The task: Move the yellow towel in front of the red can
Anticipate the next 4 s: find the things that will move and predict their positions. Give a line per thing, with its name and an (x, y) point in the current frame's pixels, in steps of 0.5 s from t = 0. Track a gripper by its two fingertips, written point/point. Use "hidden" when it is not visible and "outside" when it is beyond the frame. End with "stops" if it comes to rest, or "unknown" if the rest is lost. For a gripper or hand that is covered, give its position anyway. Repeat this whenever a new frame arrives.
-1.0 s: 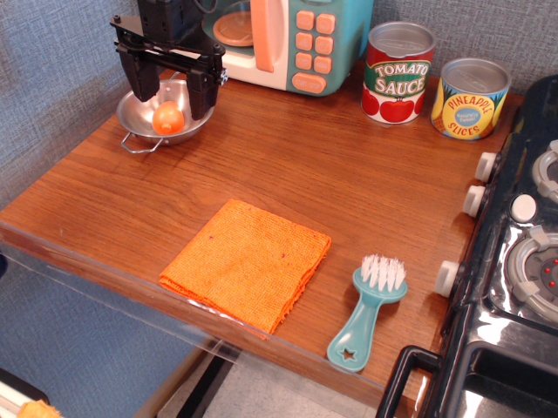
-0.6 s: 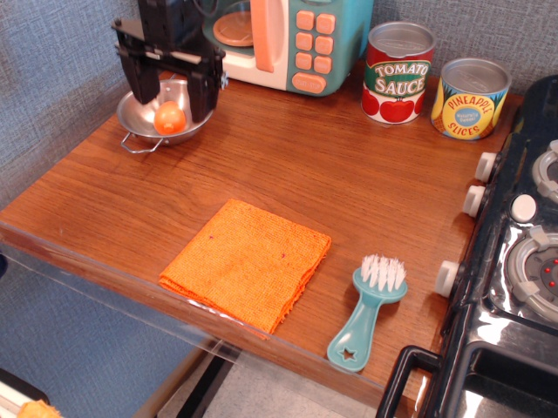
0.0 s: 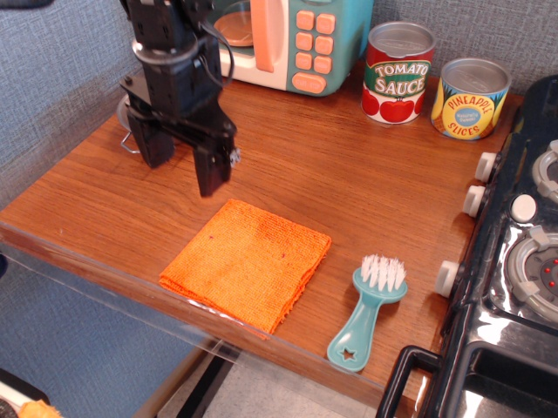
folded orange towel: (248, 264) (248, 264) (248, 264) (253, 257) (274, 226) (316, 173) (330, 152) stops
black robot gripper: (158, 164)/(209, 192) (188, 224)/(239, 260) (216, 257)/(268, 294) (225, 254)/(270, 288) (248, 219)/(291, 252) (291, 171)/(337, 195) (306, 153)/(353, 173) (315, 102)/(369, 118) (271, 77)/(328, 95)

